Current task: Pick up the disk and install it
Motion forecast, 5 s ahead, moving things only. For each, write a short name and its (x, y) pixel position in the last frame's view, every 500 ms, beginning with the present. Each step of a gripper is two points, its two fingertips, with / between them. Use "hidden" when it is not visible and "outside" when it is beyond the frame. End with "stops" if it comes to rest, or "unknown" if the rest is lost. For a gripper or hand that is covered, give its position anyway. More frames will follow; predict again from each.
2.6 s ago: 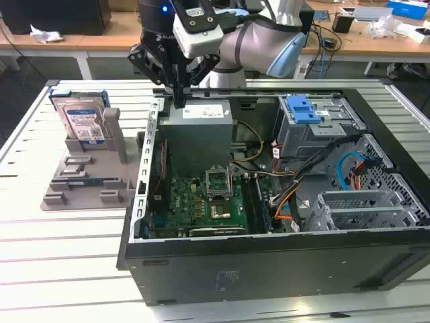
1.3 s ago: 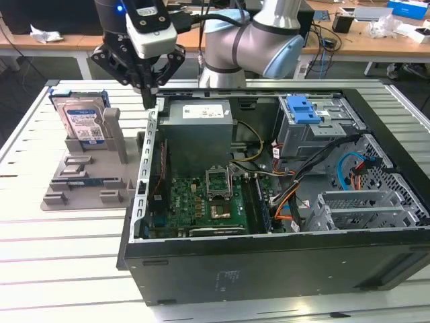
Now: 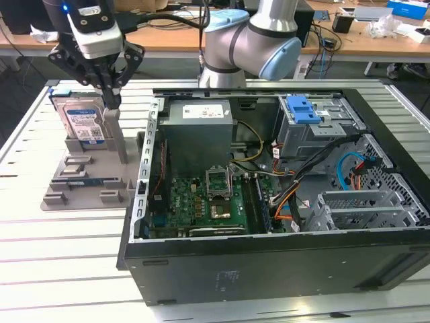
gripper: (119, 108)/(119, 108) (110, 108)/(110, 108) (101, 108)/(101, 108) (89, 108)/(89, 108) (76, 108)/(76, 108) (68, 109)/(68, 109) (56, 108)/(56, 108) (49, 108)/(49, 108) (47, 104)/(47, 104) (46, 101)/(46, 101) (42, 98)/(41, 98)

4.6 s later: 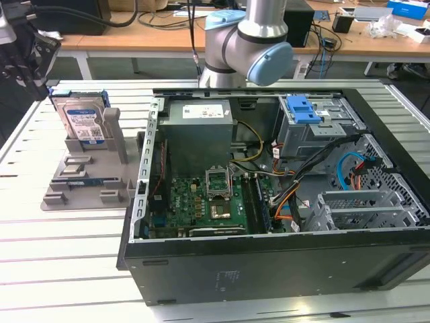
gripper: (46, 100)/(45, 100) (41, 97)/(41, 97) (43, 93)/(43, 93) (44, 91)/(44, 91) (46, 90)/(46, 90) stops

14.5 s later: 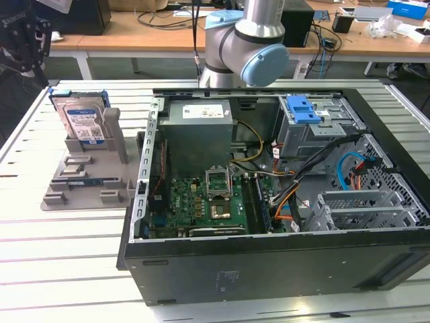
gripper: (43, 87)/(43, 88) (43, 87)/(42, 88) (42, 87)/(42, 88) (42, 88)/(42, 88) (42, 88)/(42, 88) (42, 88)/(42, 88) (44, 86)/(40, 90) (46, 82)/(37, 93) (47, 81)/(37, 93) (49, 78)/(39, 90) (52, 76)/(42, 88)

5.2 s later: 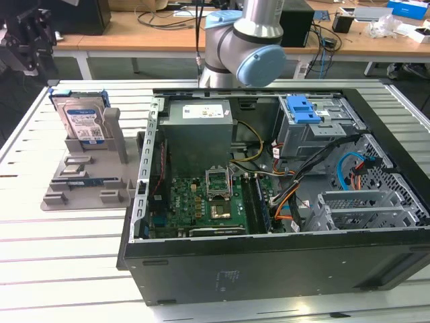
gripper: (53, 75)/(43, 87) (54, 74)/(45, 85) (56, 75)/(47, 86) (59, 79)/(51, 90) (62, 84)/(55, 95) (65, 86)/(58, 97) (67, 87)/(61, 98) (69, 91)/(64, 102) (71, 96)/(66, 107) (73, 101)/(68, 111) (75, 104)/(70, 115)

